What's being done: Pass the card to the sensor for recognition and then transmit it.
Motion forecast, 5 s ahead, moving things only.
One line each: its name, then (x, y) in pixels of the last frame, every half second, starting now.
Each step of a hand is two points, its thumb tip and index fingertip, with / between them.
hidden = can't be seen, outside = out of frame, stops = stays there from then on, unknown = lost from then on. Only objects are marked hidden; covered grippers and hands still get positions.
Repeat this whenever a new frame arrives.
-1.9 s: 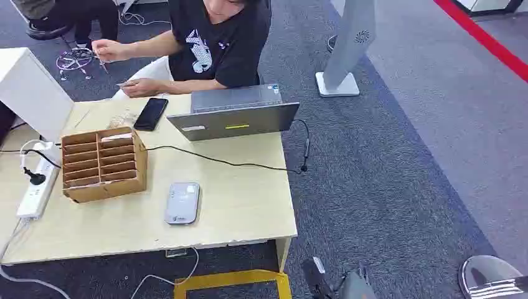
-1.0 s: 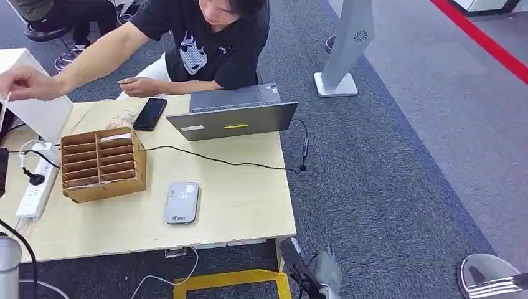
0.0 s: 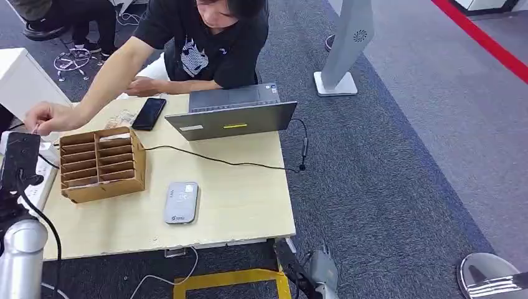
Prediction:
gold card: (30, 139) (18, 137) (26, 155) (95, 175) (182, 195) (169, 198) (155, 199) (164, 202) (161, 202) (118, 179) (25, 132)
left robot hand: (24, 154)/(14, 137) (19, 144)/(14, 136) (24, 159)/(18, 150) (90, 179)/(84, 169) (177, 199)/(171, 189) (164, 203)/(159, 193) (151, 204)/(145, 194) (161, 207)/(155, 196) (158, 207)/(152, 198) (117, 184)/(110, 175) (21, 138)/(14, 128)
human hand on the left: (38, 131)/(30, 129) (30, 135)/(18, 131) (130, 40)/(132, 38) outside outside outside outside (150, 55)/(135, 59) (176, 68)/(166, 73) (160, 70)/(158, 78) (55, 111)/(47, 110)

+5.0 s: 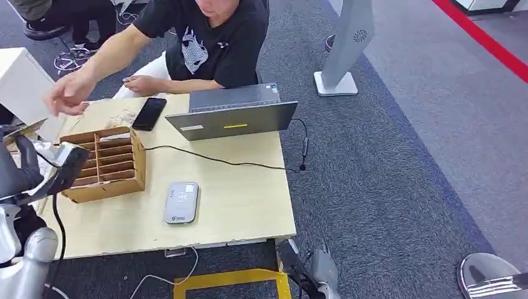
gold card: (25, 132) (16, 132) (58, 55) (126, 76) hidden hidden hidden hidden hidden hidden hidden
left robot hand: (21, 138)/(14, 128) (11, 139)/(2, 130) (39, 142)/(2, 139) (81, 160)/(32, 110) (85, 206)/(56, 150) (64, 214)/(31, 165) (63, 212)/(28, 167) (55, 219)/(20, 177) (59, 221)/(23, 182) (77, 219)/(45, 179) (98, 217)/(70, 174)
right robot hand: (311, 254)/(325, 244) (310, 250)/(324, 239) (310, 250)/(324, 239) (315, 256)/(331, 246) (323, 258)/(339, 249) (323, 256)/(338, 246) (320, 252)/(335, 242) (315, 253)/(330, 243) (312, 256)/(327, 246) (310, 257)/(324, 247) (308, 258)/(322, 248)
human hand on the left: (55, 111)/(47, 110) (21, 124)/(5, 126) (48, 53)/(36, 55) (120, 74)/(113, 78) (125, 78)/(120, 83) (124, 77)/(119, 83) (124, 80)/(120, 87) (123, 81)/(116, 87) stops
background person's hand: outside outside outside outside outside (82, 25)/(82, 31) (86, 34)/(87, 41) stops

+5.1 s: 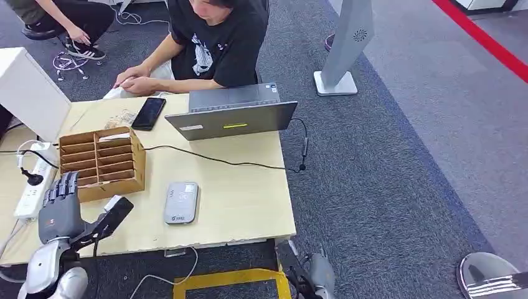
pale pink card: (86, 187) (86, 187) hidden hidden hidden hidden hidden hidden hidden (111, 184) (106, 189)
left robot hand: (102, 216)/(75, 173) (99, 210)/(71, 168) (84, 184)/(55, 138) (91, 186)/(61, 141) (102, 189)/(76, 144) (113, 192)/(91, 147) (116, 198)/(93, 155) (116, 200)/(95, 160) (114, 200)/(98, 169) (105, 192)/(104, 183) (101, 191)/(100, 183)
right robot hand: (308, 258)/(322, 248) (305, 256)/(319, 245) (302, 253)/(316, 243) (300, 252)/(314, 242) (300, 253)/(314, 243) (299, 254)/(314, 244) stops

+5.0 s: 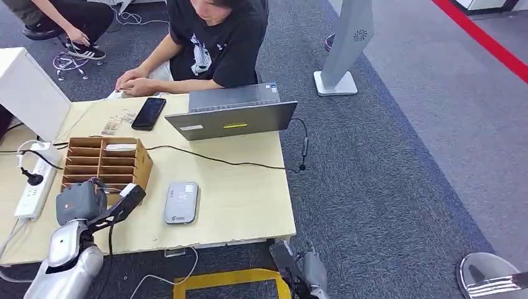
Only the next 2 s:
pale pink card: (106, 189) (99, 169) (104, 154) (21, 129) (20, 123)
left robot hand: (101, 191)/(100, 183) (93, 171)/(91, 163) (91, 156)/(87, 145) (11, 130)/(6, 122) (4, 128)/(0, 120)
right robot hand: (298, 257)/(312, 247) (301, 259)/(315, 249) (304, 259)/(318, 249) (307, 260)/(322, 250) (309, 258)/(324, 247)
human hand on the left: (122, 83)/(116, 89) (122, 83)/(116, 88) (116, 73)/(97, 76) (40, 118)/(30, 113) (18, 118)/(12, 124)

